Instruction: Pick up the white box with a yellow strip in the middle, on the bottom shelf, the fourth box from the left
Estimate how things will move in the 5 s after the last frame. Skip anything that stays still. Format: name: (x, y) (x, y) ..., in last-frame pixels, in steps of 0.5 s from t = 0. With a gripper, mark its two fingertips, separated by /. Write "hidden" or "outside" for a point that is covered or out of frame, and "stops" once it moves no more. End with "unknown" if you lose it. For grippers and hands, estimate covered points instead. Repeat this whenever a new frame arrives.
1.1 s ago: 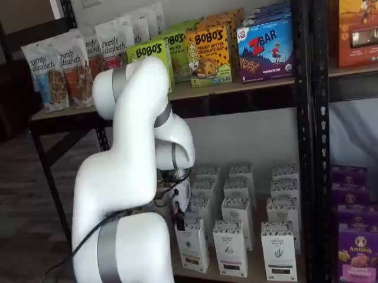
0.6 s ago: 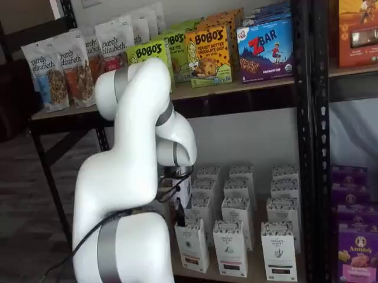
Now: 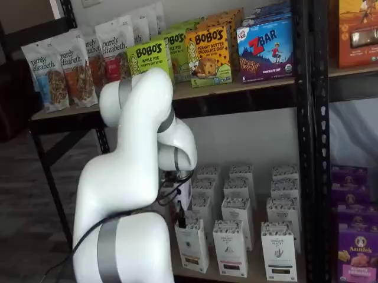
gripper: (183, 221)/(188, 205) (185, 223)/(190, 207) (187, 223)/(192, 207) (187, 227)/(192, 211) (189, 230)/(194, 214) (189, 233)/(194, 217) (187, 234)/(191, 221) (187, 235)/(191, 222) (188, 233)/(190, 224) (188, 233)/(191, 224) (186, 236)/(189, 227)

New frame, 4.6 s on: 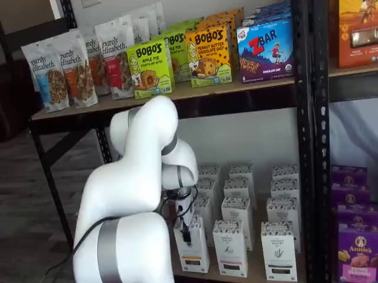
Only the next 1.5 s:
white box with yellow strip: (191, 245) (189, 249) (187, 252) (186, 253)
gripper: (187, 233)/(190, 224) (185, 237)/(188, 227) (182, 243)/(185, 233) (182, 242)/(185, 231)

